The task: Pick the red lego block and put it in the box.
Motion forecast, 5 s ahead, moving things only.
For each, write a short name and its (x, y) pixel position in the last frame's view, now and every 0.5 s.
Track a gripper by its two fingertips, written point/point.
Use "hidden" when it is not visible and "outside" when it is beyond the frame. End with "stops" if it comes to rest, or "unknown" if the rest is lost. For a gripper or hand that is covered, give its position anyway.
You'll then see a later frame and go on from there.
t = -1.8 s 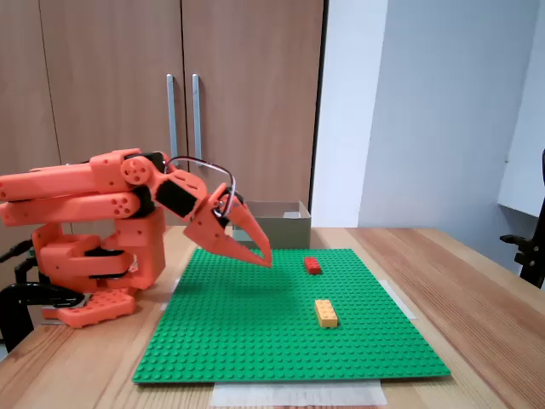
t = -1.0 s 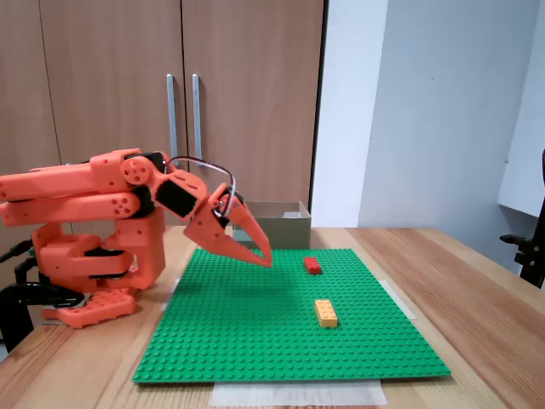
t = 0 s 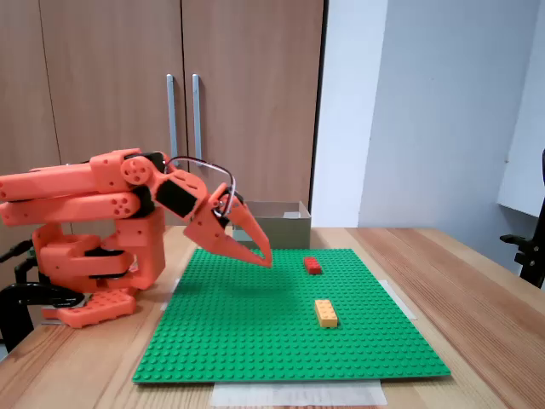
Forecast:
gripper: (267, 277)/(267, 277) (267, 277)/(267, 277) (267, 277)/(267, 277) (267, 277)/(267, 277) (267, 277)/(267, 277) (267, 277)/(267, 277) (267, 277)/(267, 277) (267, 277)/(267, 277) (263, 280)/(263, 280) (265, 252)/(265, 252) (284, 242)/(292, 238)

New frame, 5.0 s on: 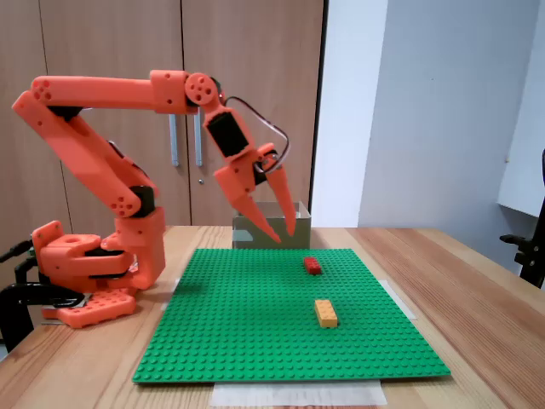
gripper: (284, 242)/(292, 238) (300, 247)/(310, 243) (298, 253)/(325, 248) (295, 257)/(328, 251) (293, 261)/(320, 256) (293, 264)/(318, 259) (294, 268)/(318, 264) (294, 275)/(318, 271) stops

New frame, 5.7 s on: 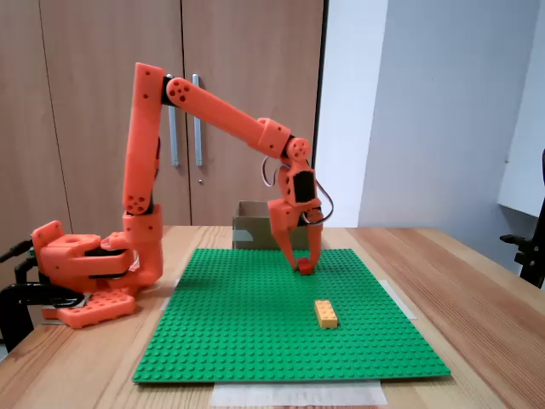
red lego block: (305, 266) (300, 255) (295, 244) (290, 204) (275, 177) (267, 181) (268, 202) (270, 219) hidden hidden hidden
gripper: (295, 273)/(308, 272) (293, 271)/(303, 270) (294, 251)/(303, 249) (293, 211)/(302, 208) (270, 177)/(276, 173) (260, 180)/(265, 176) (266, 206)/(271, 203) (267, 222)/(274, 219) (268, 229)/(275, 227) (270, 231)/(277, 229) (274, 236)/(280, 234)

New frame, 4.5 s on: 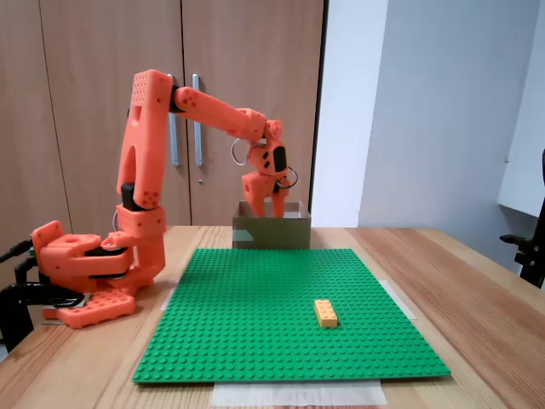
olive green cardboard box: (272, 225) (272, 225) (273, 221) (273, 217) (276, 211) (275, 220) (275, 224) stops
gripper: (270, 231)/(277, 229) (274, 236)/(280, 234) (284, 241)/(291, 238) (287, 244)/(301, 239) (294, 247)/(308, 242) (284, 239)/(295, 234) (293, 211)/(303, 205) (294, 168)/(304, 158) (318, 200)/(327, 192) (297, 225)/(298, 225) (268, 248)/(268, 248)

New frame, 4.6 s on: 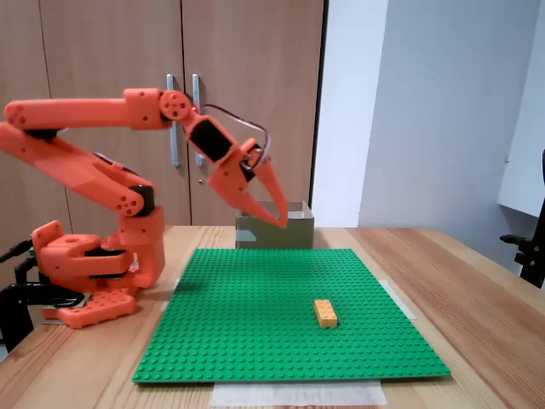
gripper: (289, 225)/(289, 225) (266, 253)/(266, 253) (262, 271)/(262, 271) (262, 276)/(262, 276) stops

